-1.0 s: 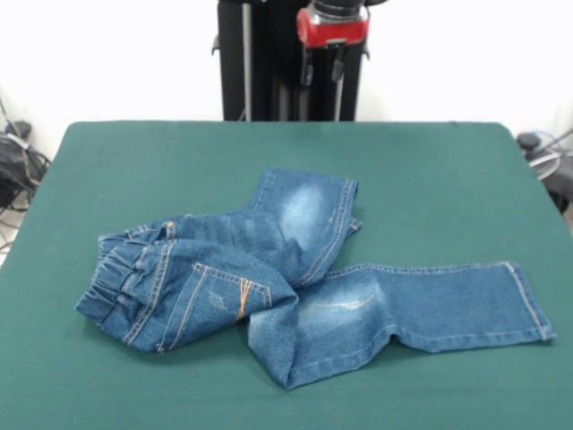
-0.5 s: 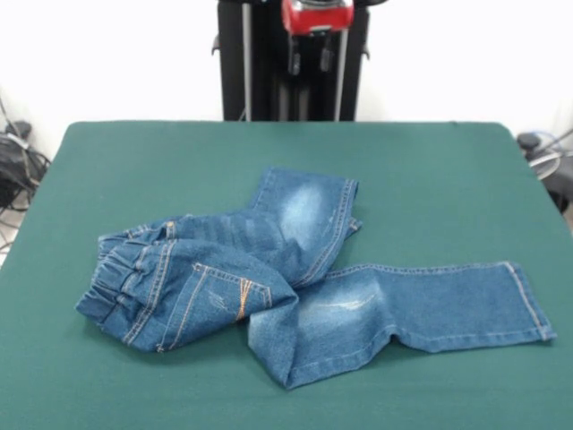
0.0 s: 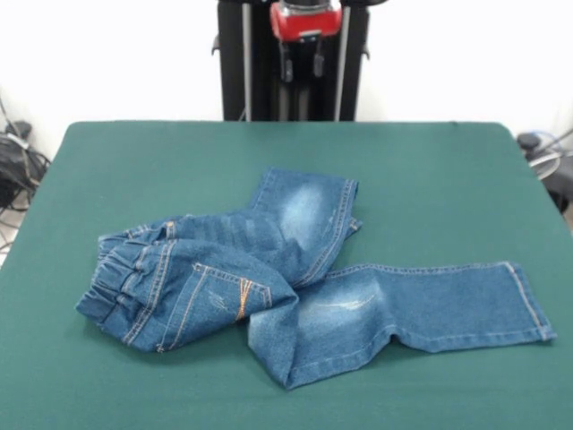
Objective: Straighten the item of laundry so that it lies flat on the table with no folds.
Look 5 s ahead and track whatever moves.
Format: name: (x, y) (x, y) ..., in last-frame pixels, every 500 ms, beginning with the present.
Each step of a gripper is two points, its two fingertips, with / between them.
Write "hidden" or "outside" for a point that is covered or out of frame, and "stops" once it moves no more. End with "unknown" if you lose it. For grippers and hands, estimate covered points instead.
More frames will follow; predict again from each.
robot gripper: (287, 81)/(318, 76) (304, 99)/(333, 93) (317, 104)/(348, 96) (327, 106)/(357, 97) (318, 138)/(349, 131) (309, 158)/(338, 151) (301, 164)/(330, 159) (294, 158)/(322, 152) (281, 147)/(310, 138) (283, 153)/(313, 144) (309, 176)/(336, 163)

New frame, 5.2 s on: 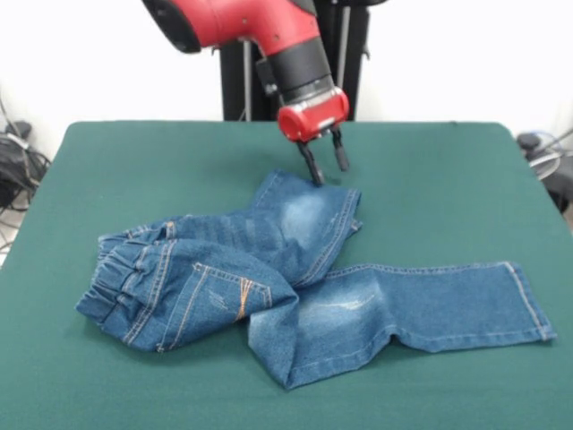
robot gripper: (320, 185)/(346, 170) (327, 195)/(351, 181) (329, 195)/(352, 180) (324, 185)/(347, 171) (315, 162)/(340, 153) (312, 150)/(338, 145) (303, 189)/(331, 180) (293, 225)/(321, 215) (295, 236)/(317, 227) (307, 235)/(317, 228) (309, 234)/(319, 228)

